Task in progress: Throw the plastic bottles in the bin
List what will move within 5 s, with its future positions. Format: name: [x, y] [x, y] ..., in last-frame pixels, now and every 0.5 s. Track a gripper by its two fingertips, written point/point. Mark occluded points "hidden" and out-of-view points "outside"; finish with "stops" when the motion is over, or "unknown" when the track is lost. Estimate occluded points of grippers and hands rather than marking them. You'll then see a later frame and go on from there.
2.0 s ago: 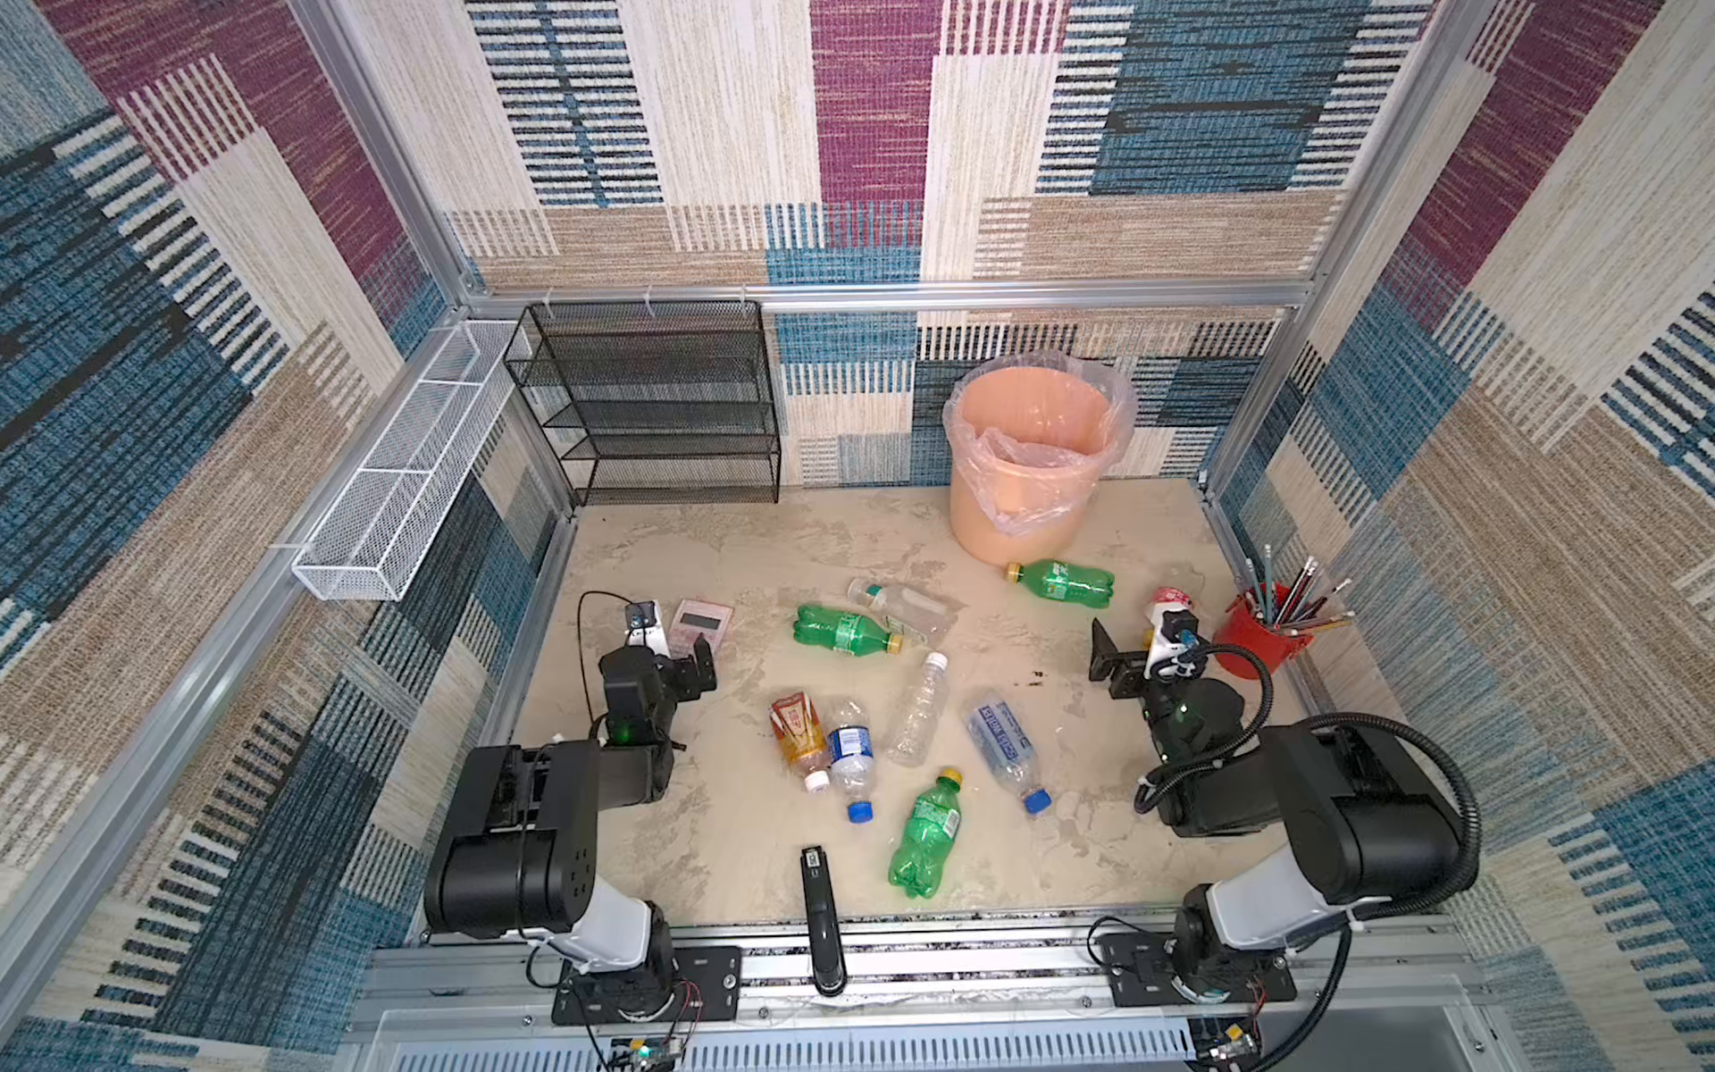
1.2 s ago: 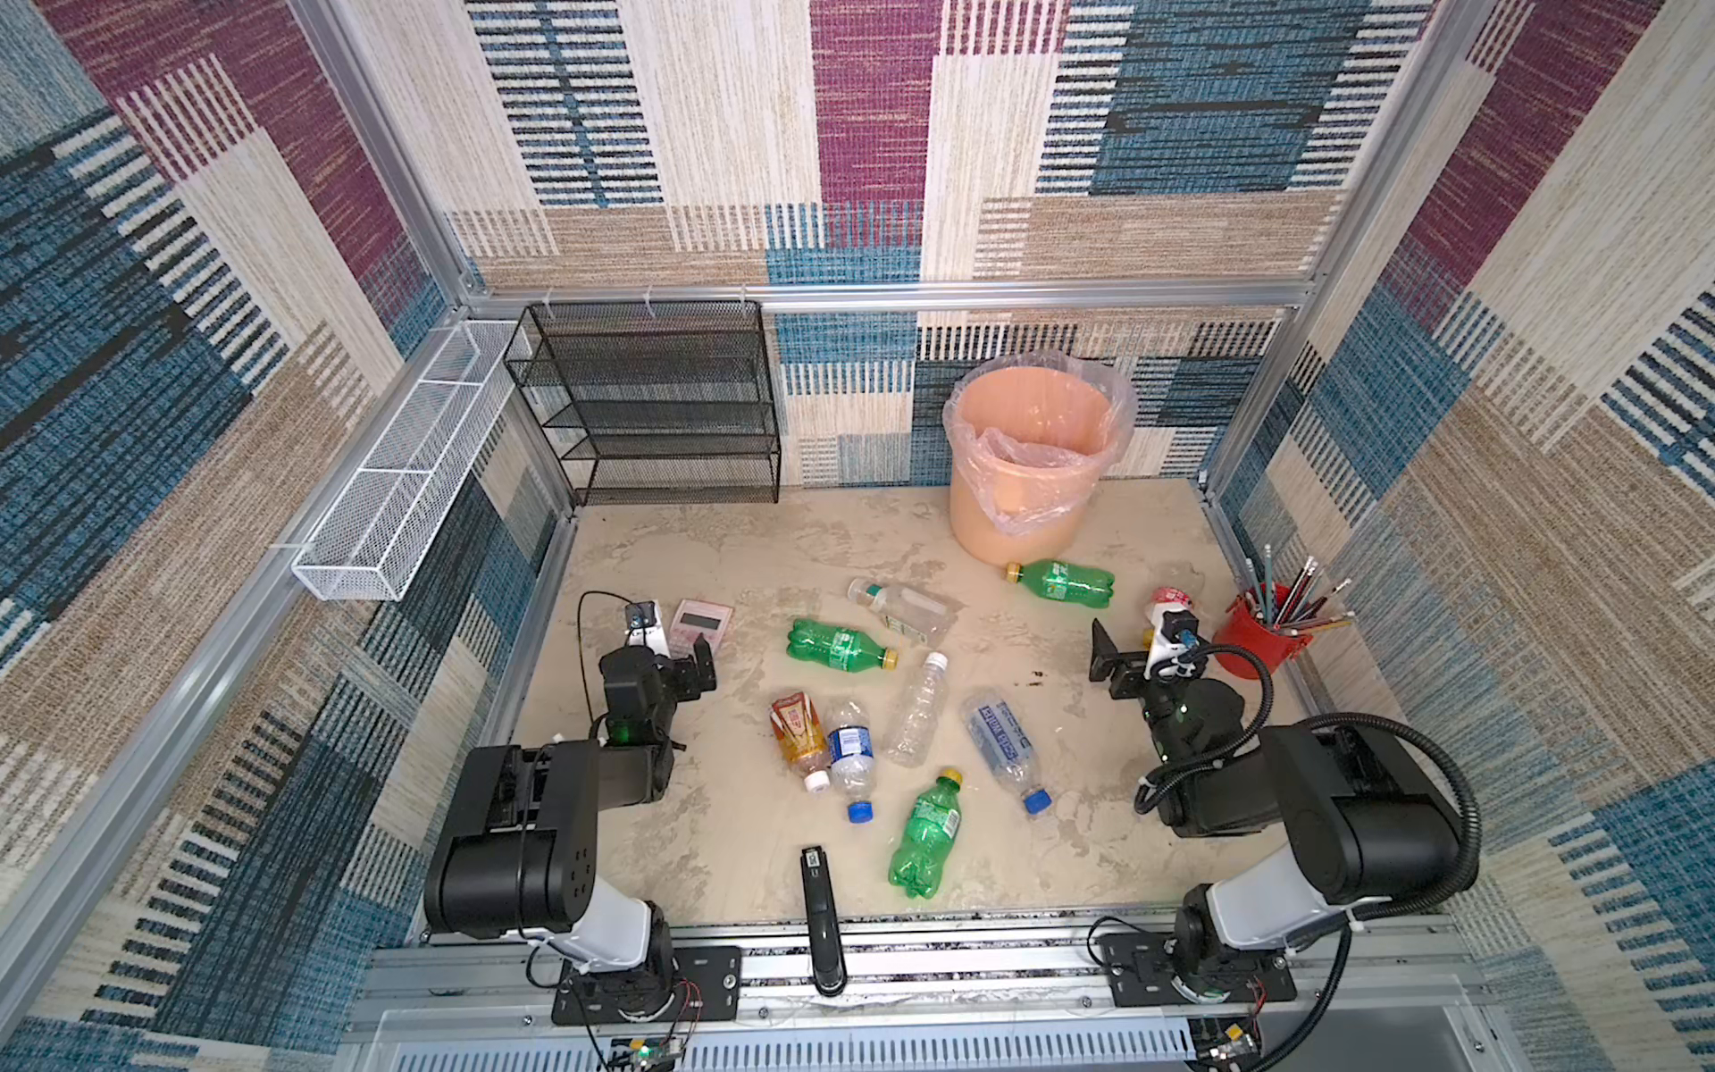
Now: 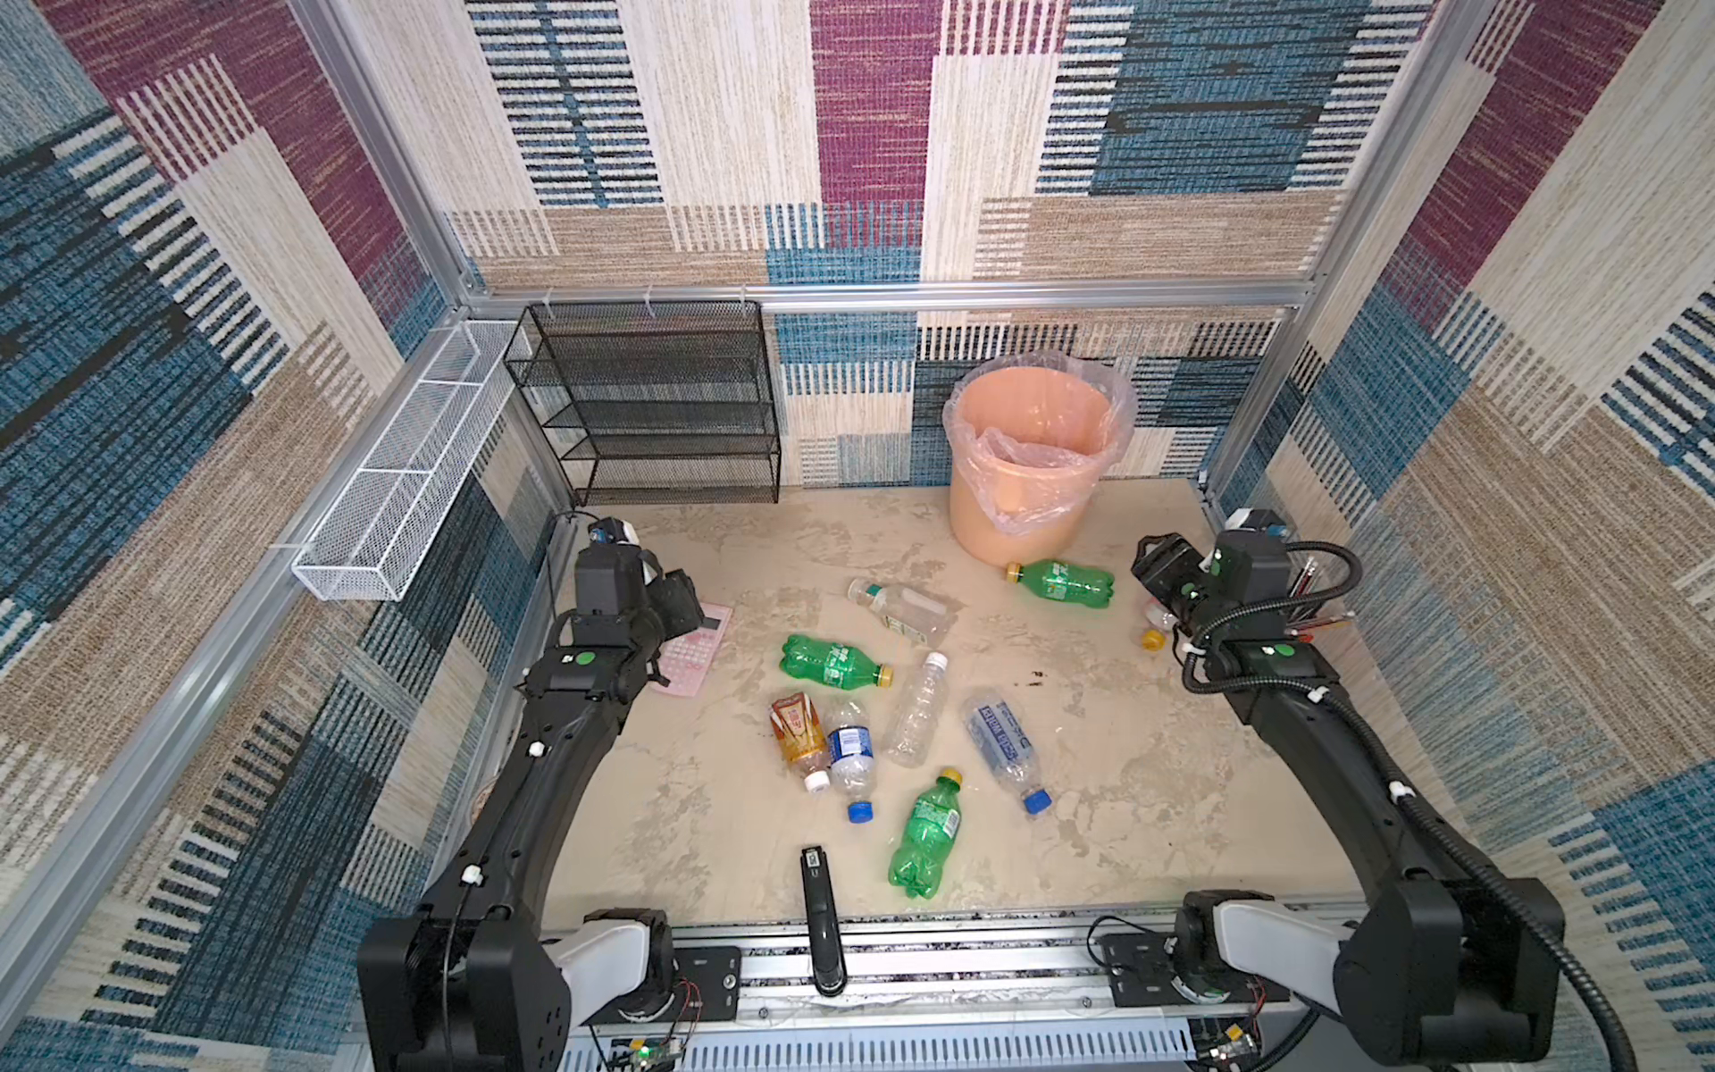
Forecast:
red-label bottle with yellow cap: [1166, 616] [1166, 616] [1165, 616] [1162, 614] [1149, 621] [1101, 651] [1110, 478] [1042, 399] hidden hidden hidden
left gripper: [683, 571]/[667, 576] [735, 647]/[719, 635] [739, 681]/[723, 654] [737, 686]/[721, 657] [735, 682]/[719, 655] [749, 664]/[731, 635] [759, 644]/[738, 616] [748, 641]/[726, 614] [749, 653]/[728, 626] [770, 680]/[749, 645] [781, 741]/[768, 701]
right gripper: [1133, 565]/[1147, 539] [1120, 568]/[1152, 547] [1131, 530]/[1170, 552] [1134, 560]/[1192, 591] [1136, 594]/[1176, 613] [1096, 620]/[1125, 650] [1107, 458]/[1128, 492] [1059, 350]/[1081, 325] [1137, 499]/[1137, 454] [1071, 692]/[1100, 662] [1023, 734]/[1049, 700]

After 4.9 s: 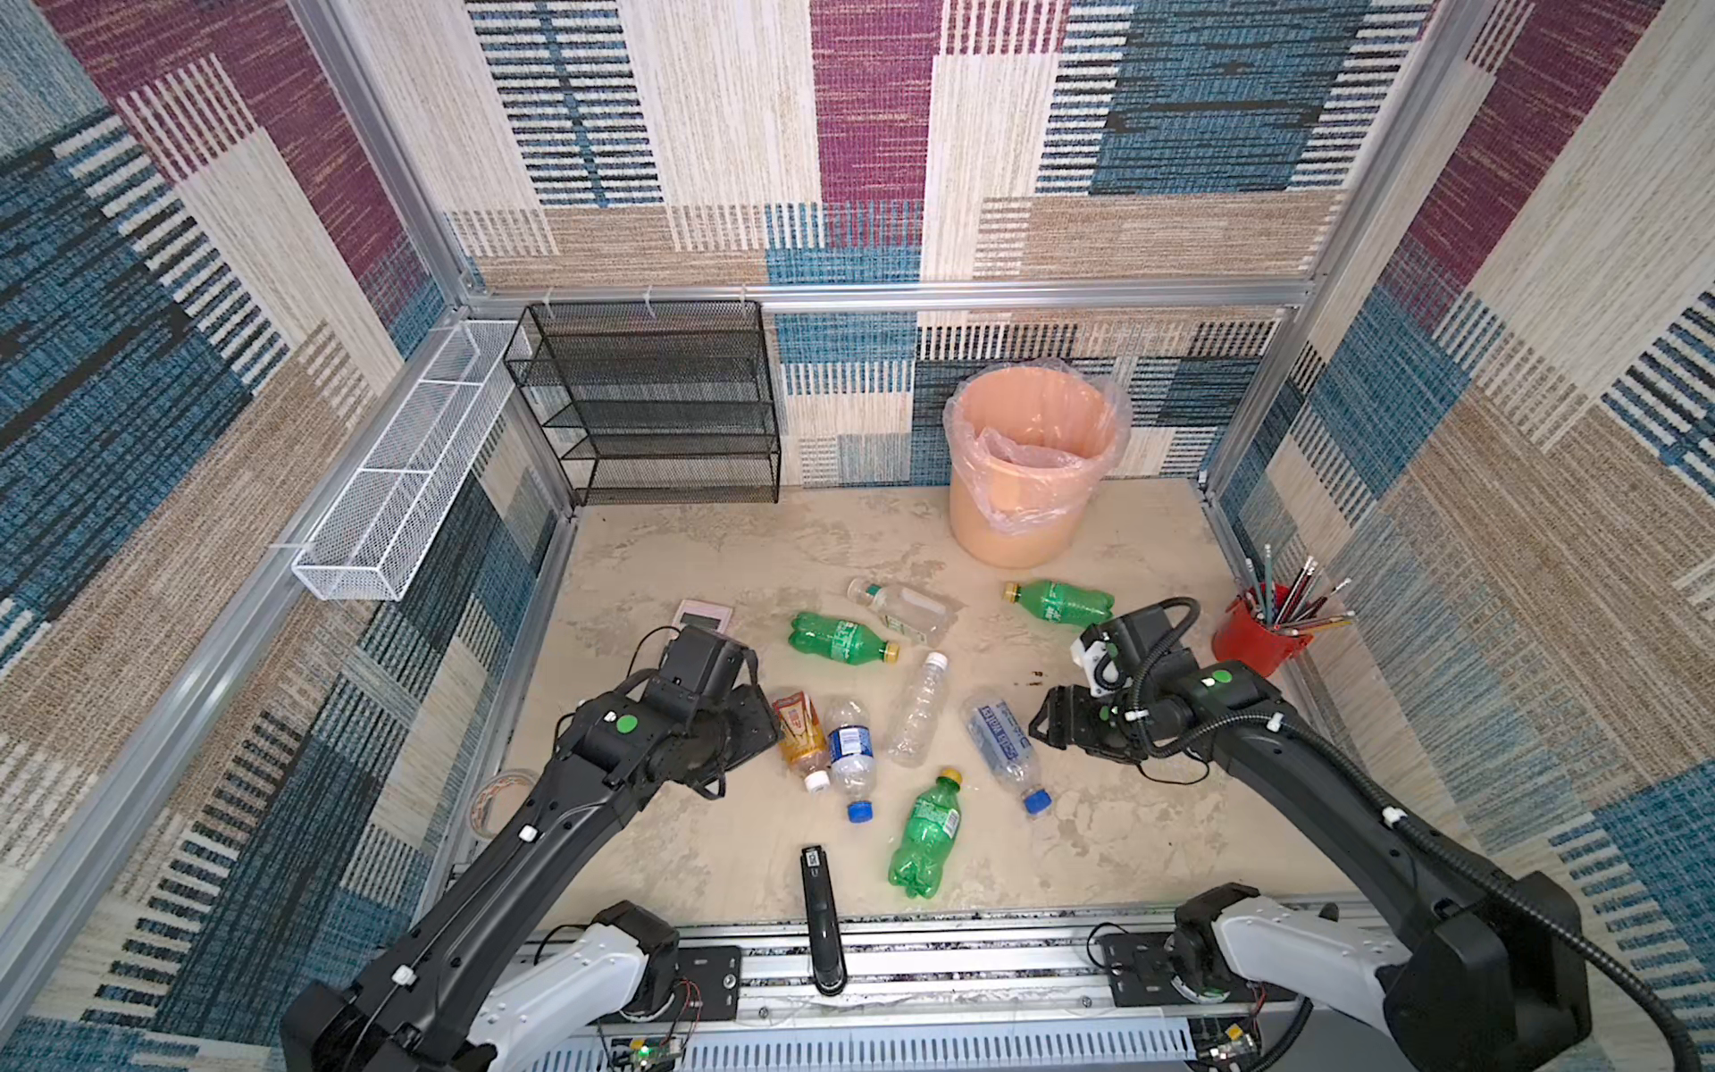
clear bottle with blue cap: [1005, 748] [1005, 748] [1006, 748] [1014, 735] [1032, 685] [1063, 611] [1056, 443] hidden hidden hidden hidden
left gripper: [777, 734]/[764, 694] [794, 760]/[780, 720] [807, 762]/[793, 722] [812, 749]/[801, 709] [819, 726]/[805, 691] [824, 707]/[807, 674] [827, 679]/[808, 650] [821, 689]/[804, 658] [826, 699]/[808, 667] [818, 723]/[805, 691] [801, 750]/[789, 717]
right gripper: [1032, 732]/[1053, 691] [999, 739]/[1037, 722] [985, 738]/[1029, 733] [992, 724]/[1035, 719] [1019, 675]/[1050, 687] [1058, 601]/[1080, 625] [1084, 384]/[1096, 357] [1097, 462]/[1098, 419] [1028, 663]/[1050, 625] [961, 726]/[992, 685] [923, 717]/[963, 701]

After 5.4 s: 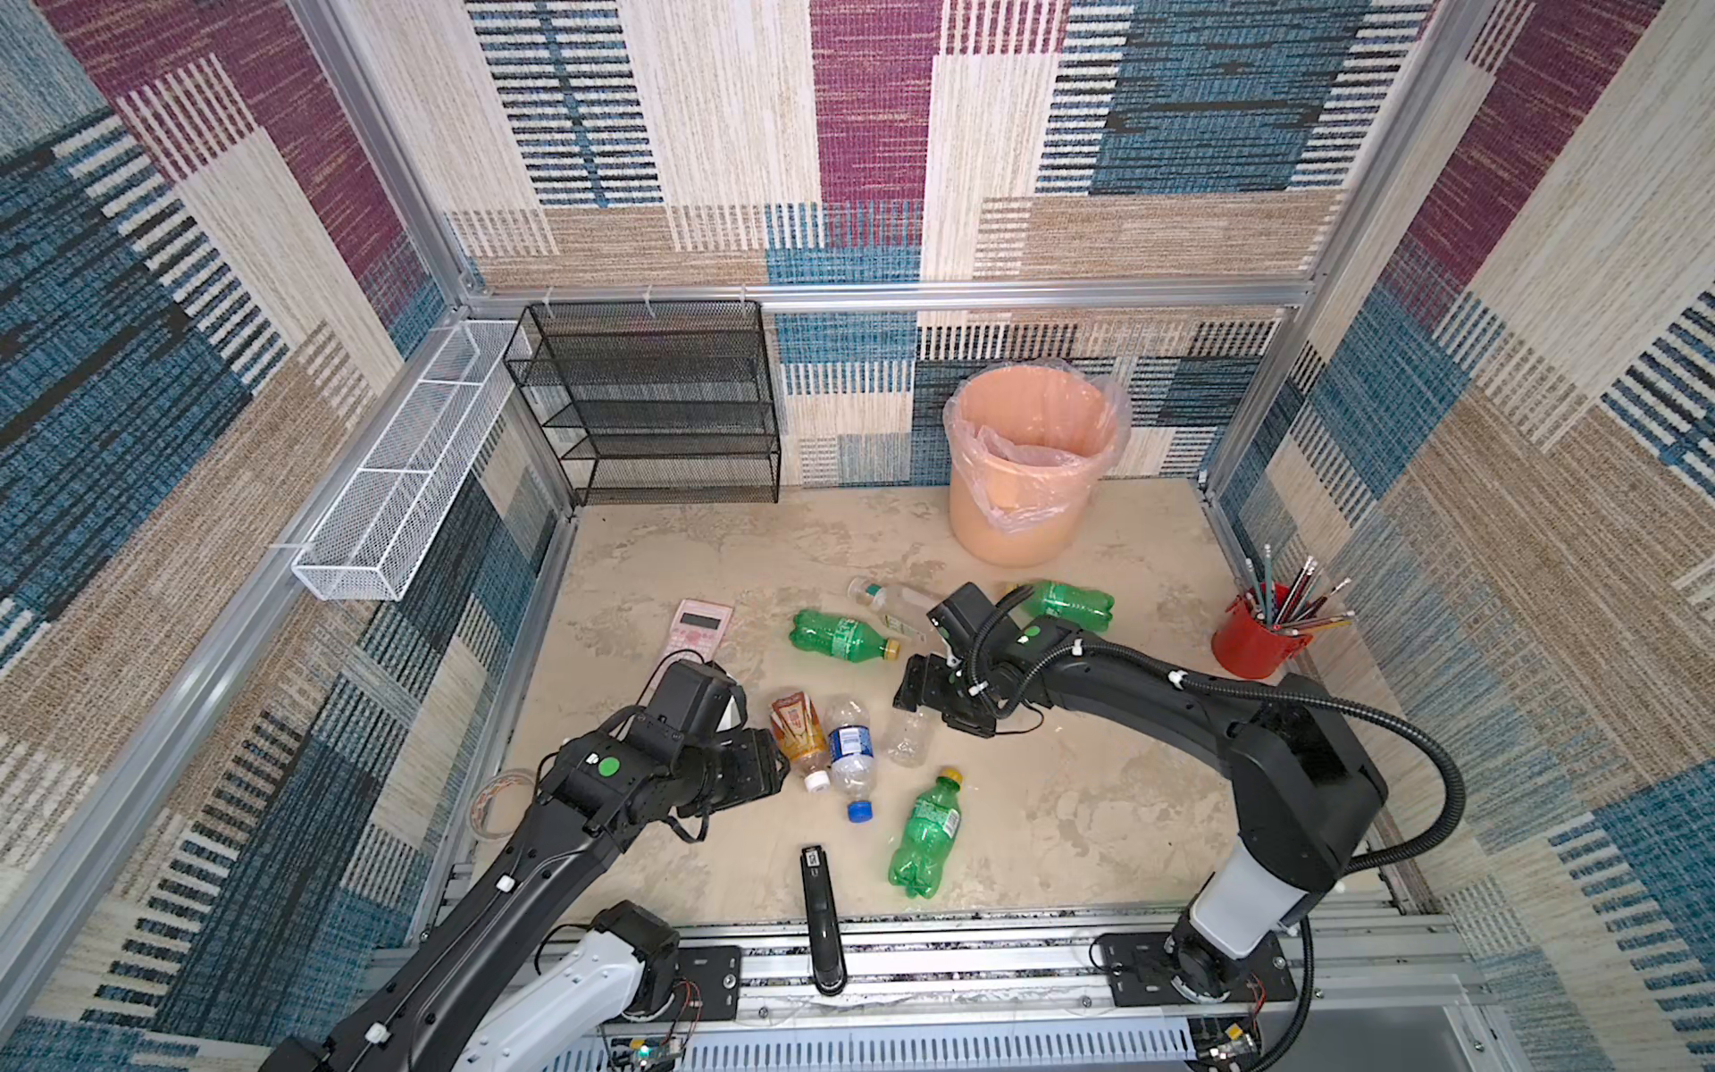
clear bottle with white cap: [916, 710] [916, 710] [953, 710] [1001, 712] [1067, 708] [1109, 626] [1042, 501] [991, 423] hidden hidden hidden
left gripper: [788, 769]/[774, 734] [788, 766]/[774, 734] [788, 764]/[774, 728] [789, 760]/[776, 722] [809, 733]/[799, 698] [821, 717]/[806, 683] [818, 708]/[802, 673] [815, 709]/[801, 675] [813, 727]/[807, 692] [793, 734]/[818, 698] [772, 742]/[829, 705]
right gripper: [895, 702]/[949, 718] [895, 708]/[946, 721] [932, 712]/[972, 712] [980, 717]/[1017, 705] [1039, 713]/[1076, 723] [1080, 633]/[1115, 649] [1120, 470]/[1145, 427] [1110, 459]/[1132, 395] [1028, 681]/[1061, 660] [1016, 689]/[1050, 667] [1004, 696]/[1039, 675]

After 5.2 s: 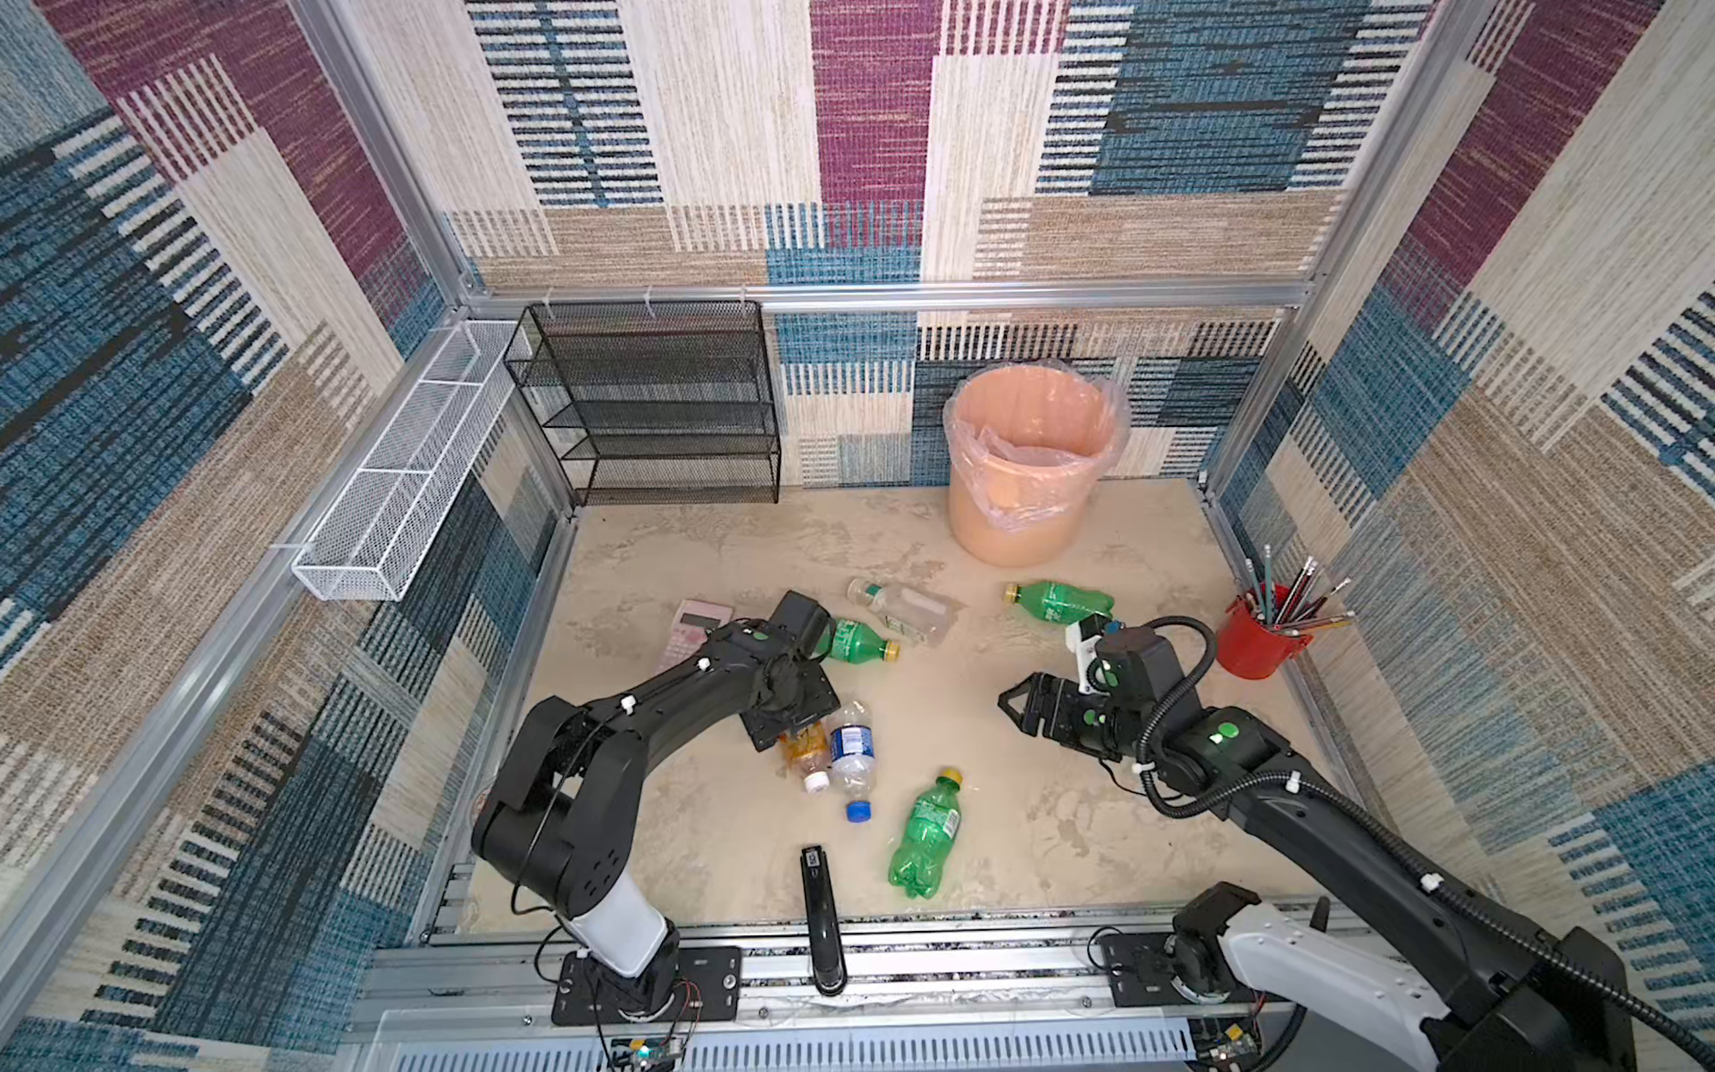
amber tea bottle: [799, 737] [812, 719] [853, 685] [887, 662] [899, 660] [905, 659] [960, 673] [1048, 626] [1090, 391] [1012, 382] [997, 439]
blue-label water bottle: [852, 756] [872, 754] [892, 755] stops
left gripper: [764, 745]/[833, 708] [773, 725]/[833, 694] [831, 686]/[869, 654] [876, 659]/[902, 626] [886, 655]/[909, 621] [925, 623]/[900, 588] [882, 601]/[847, 576] [851, 628]/[817, 604] [847, 649]/[815, 620] [835, 651]/[801, 626] [843, 672]/[815, 646]
right gripper: [1000, 699]/[1034, 678] [979, 691]/[1023, 676] [937, 684]/[978, 669] [904, 669]/[940, 654] [893, 664]/[922, 652] [892, 662]/[919, 651] [945, 679]/[971, 669] [1028, 630]/[1058, 622] [1064, 389]/[1096, 381] [1109, 477]/[1111, 427] [1059, 681]/[1091, 653]

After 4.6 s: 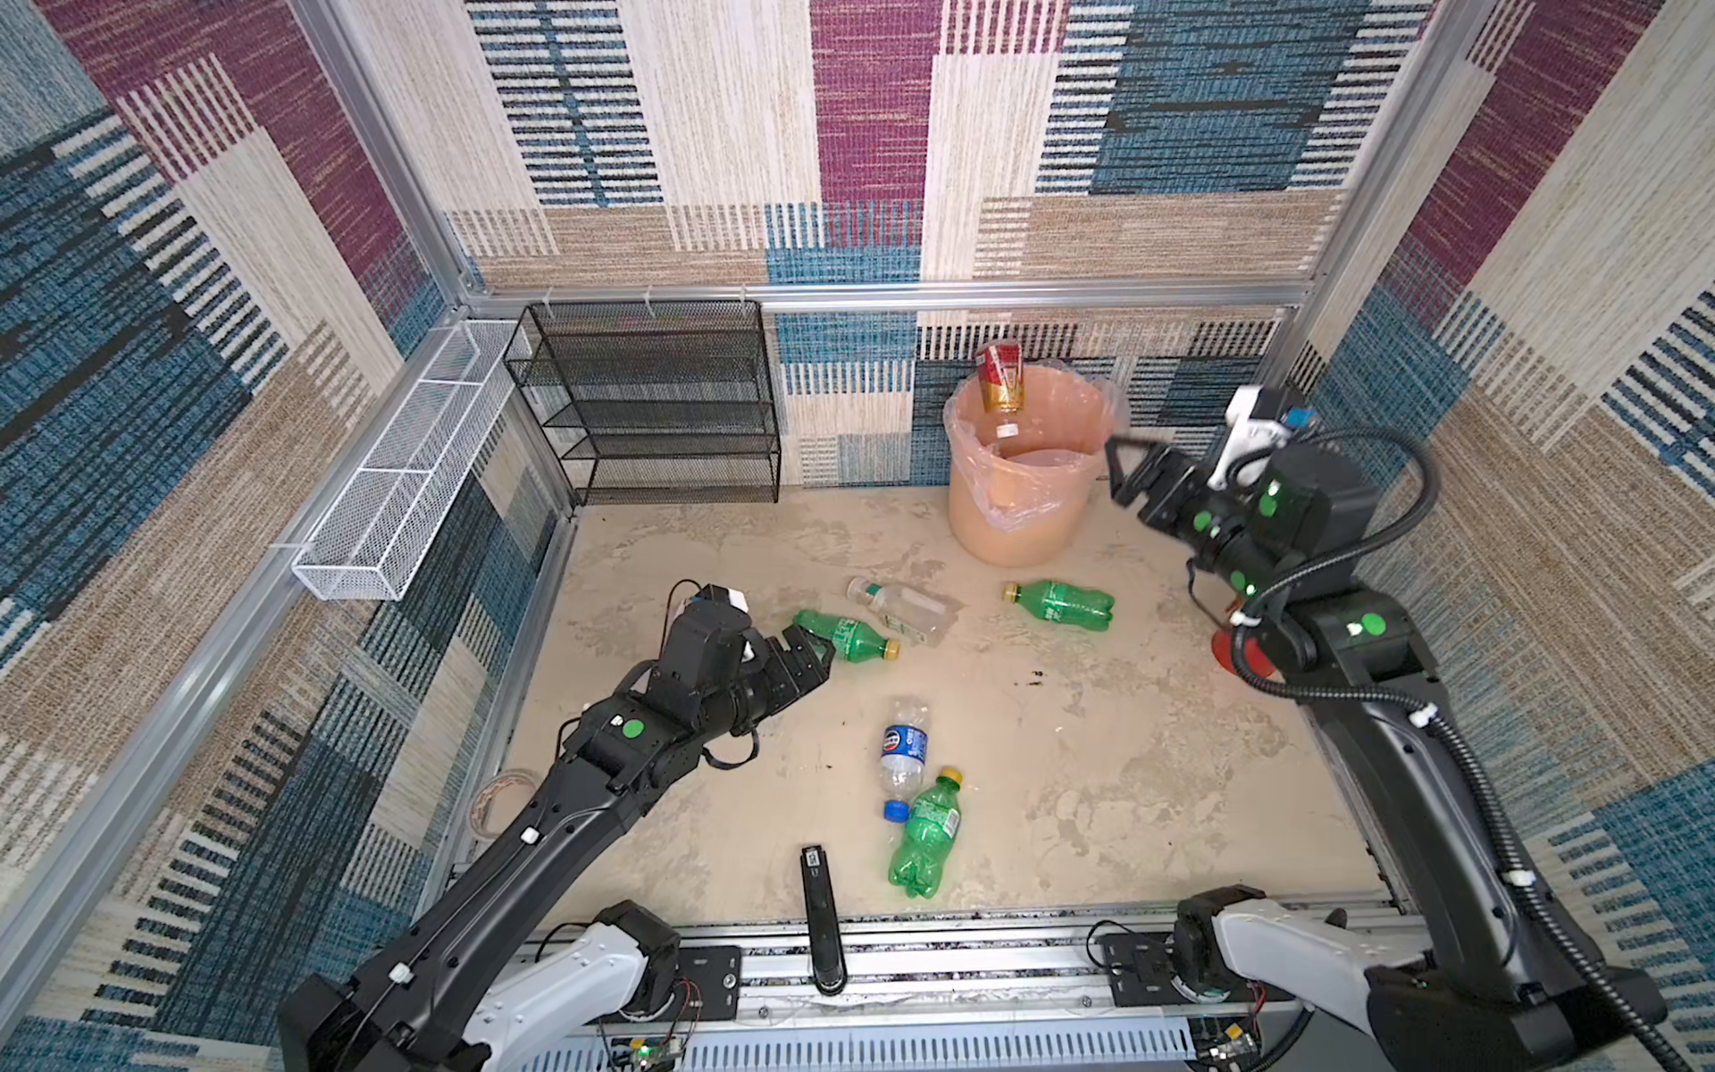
amber tea bottle: [1000, 386] [997, 448] hidden hidden hidden hidden hidden hidden hidden hidden hidden
green soda bottle: [927, 836] [927, 836] [927, 836] [927, 836] [927, 836] [927, 836] [938, 832] [977, 771] [1026, 649] [1092, 481] [1089, 349]
left gripper: [833, 651]/[799, 627] [844, 675]/[817, 649] [825, 726]/[799, 696] [822, 740]/[798, 707] [821, 753]/[795, 717] [822, 760]/[795, 723] [823, 763]/[796, 724] [825, 747]/[798, 711] [828, 727]/[801, 695] [828, 710]/[799, 677] [827, 699]/[798, 666]
right gripper: [1115, 496]/[1112, 440] [1050, 710]/[1088, 686] [1029, 728]/[1066, 701] [978, 762]/[1014, 734] [938, 794]/[981, 813] [914, 813]/[957, 846] [922, 813]/[963, 840] [961, 752]/[1001, 777] [1008, 635]/[1044, 658] [1069, 474]/[1102, 500] [1076, 369]/[1099, 378]

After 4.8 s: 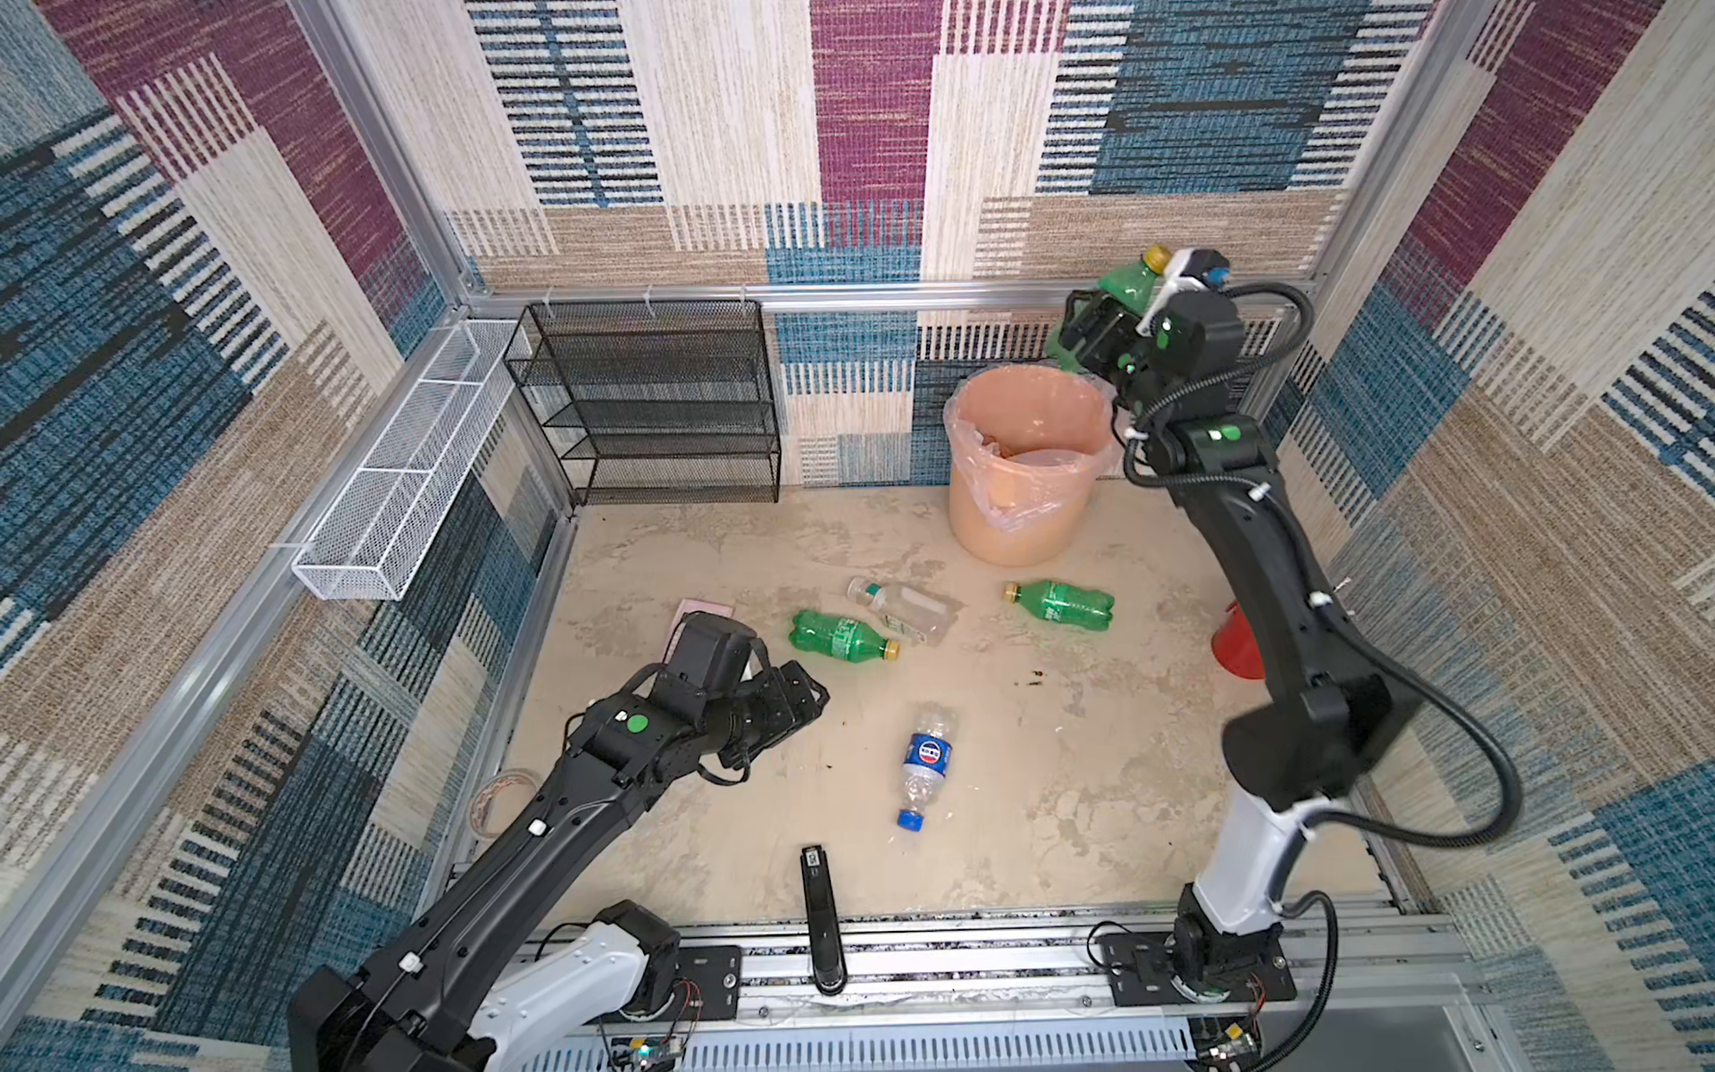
green soda bottle: [1104, 311] [1066, 407] [1050, 445] stops
green soda bottle: [841, 638] [841, 638] [841, 638] [841, 638] [841, 638] [842, 641] [852, 645] [912, 636] [973, 635] [990, 640] [1007, 656]
left gripper: [828, 697]/[799, 665] [826, 703]/[797, 668] [813, 697]/[822, 652] [806, 683]/[845, 626] [813, 677]/[849, 616] [819, 673]/[849, 619] [832, 668]/[858, 621] [900, 651]/[924, 614] [962, 641]/[983, 611] [974, 646]/[999, 614] [997, 617]/[973, 587]
right gripper: [1072, 303]/[1104, 332] [1083, 467]/[1091, 447] [1046, 625]/[1069, 596] [1015, 688]/[1055, 666] [1016, 690]/[1056, 669] [1019, 685]/[1058, 664] [1017, 674]/[1055, 653] [991, 666]/[1032, 648] [973, 659]/[1013, 643] [970, 657]/[1008, 641] [988, 672]/[1023, 658]

